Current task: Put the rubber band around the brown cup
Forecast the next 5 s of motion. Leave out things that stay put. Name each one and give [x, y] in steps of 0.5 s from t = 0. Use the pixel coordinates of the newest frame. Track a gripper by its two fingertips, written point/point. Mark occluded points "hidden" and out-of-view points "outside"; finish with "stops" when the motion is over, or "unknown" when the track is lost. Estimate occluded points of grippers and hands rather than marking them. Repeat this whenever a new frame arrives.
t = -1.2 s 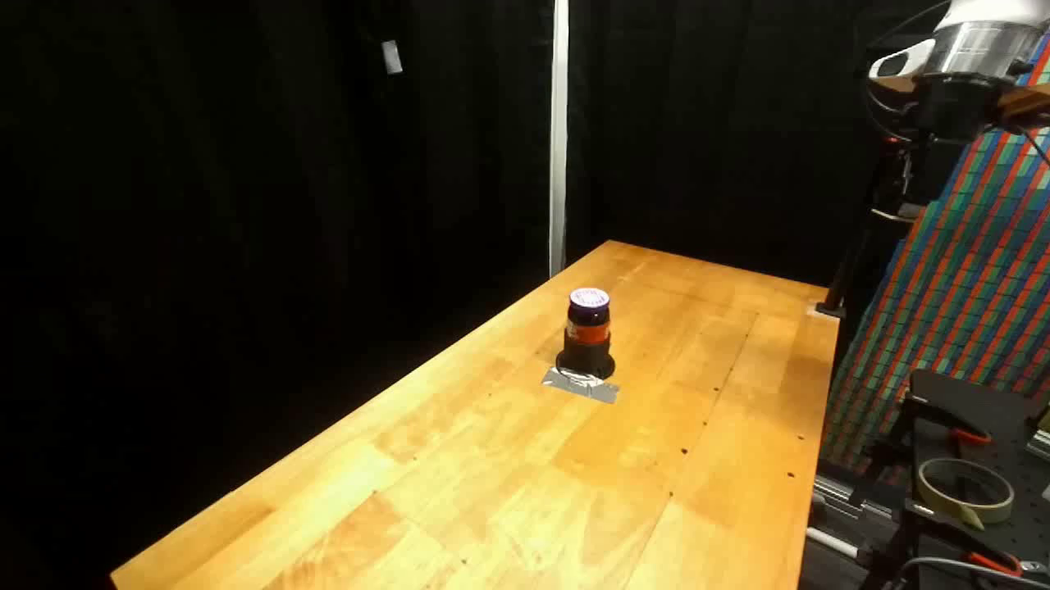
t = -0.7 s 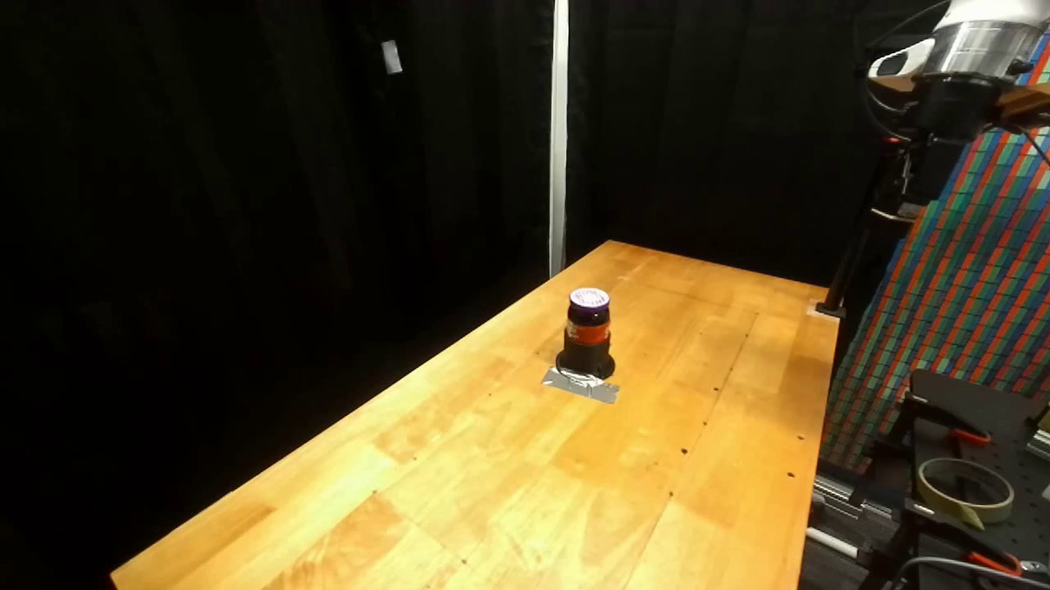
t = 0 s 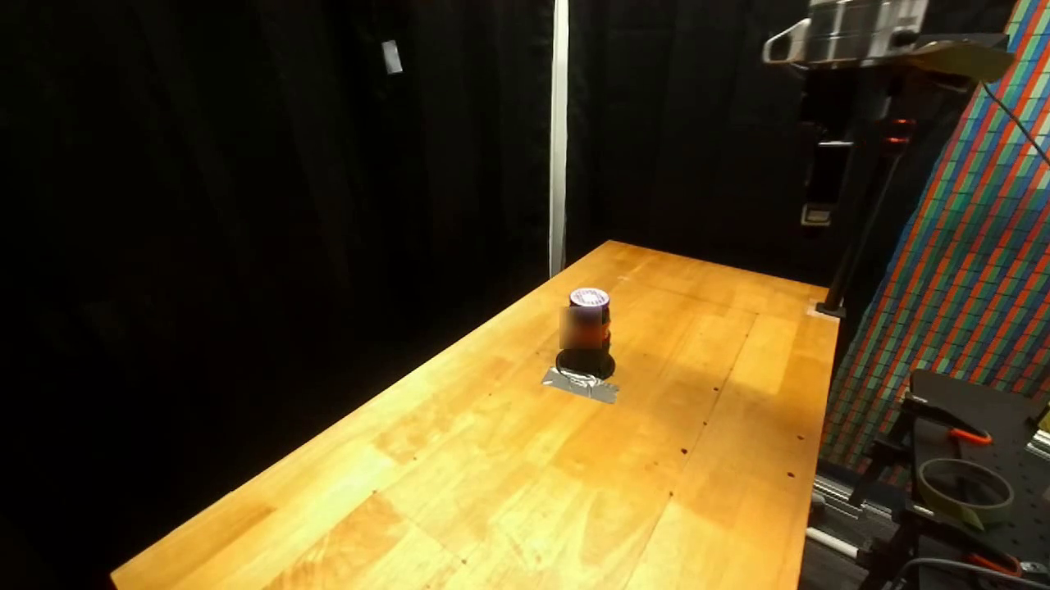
rubber band: [817, 215] [667, 253] [594, 279] [577, 284] [573, 296] [576, 304] [584, 310] [594, 313] [601, 314] stops
gripper: [813, 213]/[812, 237] [673, 247]/[656, 273] [604, 272]/[581, 296] [589, 274]/[565, 298] [585, 286]/[561, 310] [588, 295]/[566, 319] [596, 303]/[574, 326] [612, 306]/[590, 324] [637, 314]/[619, 331] [639, 323]/[627, 336] [632, 314]/[630, 315]

